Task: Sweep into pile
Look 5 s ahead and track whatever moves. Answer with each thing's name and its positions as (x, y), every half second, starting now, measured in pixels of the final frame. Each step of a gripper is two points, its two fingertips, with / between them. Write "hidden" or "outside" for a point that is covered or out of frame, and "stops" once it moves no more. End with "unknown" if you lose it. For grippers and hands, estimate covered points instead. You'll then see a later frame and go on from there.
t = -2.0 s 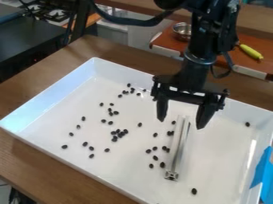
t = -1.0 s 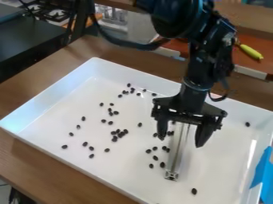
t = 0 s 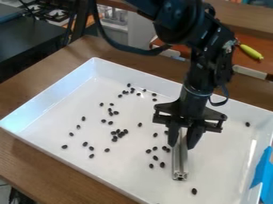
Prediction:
silver metal bar: (180, 147) (175, 146) (159, 145) (132, 140) (99, 127) (79, 121) (123, 141) (182, 167) (221, 186) (229, 197) (211, 191)
black beans: (130, 124) (130, 124) (127, 124) (120, 121) (108, 118) (97, 115) (94, 114) stops
black robot gripper: (172, 147)/(189, 149) (165, 146)/(183, 149) (148, 143)/(164, 147) (121, 138)/(135, 140) (89, 124)/(102, 127) (69, 118)/(83, 122) (112, 136)/(129, 140) (171, 161)/(191, 163) (209, 181)/(231, 183) (218, 194)/(240, 196) (201, 188)/(221, 190)

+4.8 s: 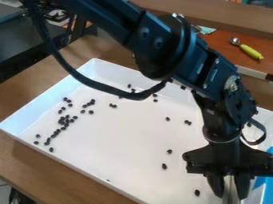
silver metal bar: (232, 200) (180, 177) (141, 147) (103, 120) (77, 118) (127, 131) (191, 144) (227, 149) (228, 137) (215, 125) (182, 114)
black beans: (93, 115) (91, 114) (87, 112) (85, 110) (83, 111) (83, 111) (86, 112) (94, 113) (95, 113) (95, 113) (91, 112)
white tray: (147, 138) (146, 137) (143, 134) (140, 131) (139, 131) (139, 131) (142, 131) (146, 131) stops
black robot gripper: (221, 198)/(242, 200) (172, 174)/(190, 176) (132, 145)/(148, 147) (92, 118)/(106, 121) (67, 115)/(81, 119) (118, 130)/(133, 133) (182, 145)/(199, 146) (218, 150)/(237, 151) (218, 137)/(237, 138) (205, 125)/(222, 126) (173, 114)/(188, 114)

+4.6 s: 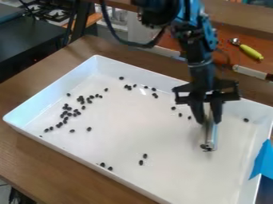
silver metal bar: (210, 123) (175, 111) (141, 99) (107, 89) (81, 86) (134, 88) (188, 138) (198, 161) (175, 154) (127, 137) (103, 127)
black beans: (95, 113) (91, 111) (86, 110) (81, 109) (75, 107) (76, 106) (76, 106) (75, 106) (75, 104) (73, 104) (71, 104)
black robot gripper: (201, 124)/(217, 124) (166, 111)/(181, 111) (131, 99)/(145, 98) (98, 88)/(110, 87) (72, 85)/(84, 83) (124, 90)/(137, 87) (176, 138)/(193, 139) (187, 159)/(204, 161) (163, 152)/(179, 155) (117, 135)/(131, 137) (93, 124)/(107, 128)

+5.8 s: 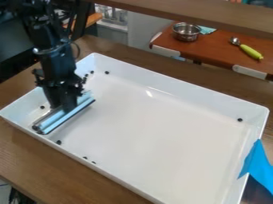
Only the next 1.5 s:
silver metal bar: (64, 112) (118, 123) (172, 150) (177, 156)
black robot gripper: (55, 108)/(69, 112) (109, 121)/(124, 124) (163, 148)/(179, 152) (168, 154)/(185, 158)

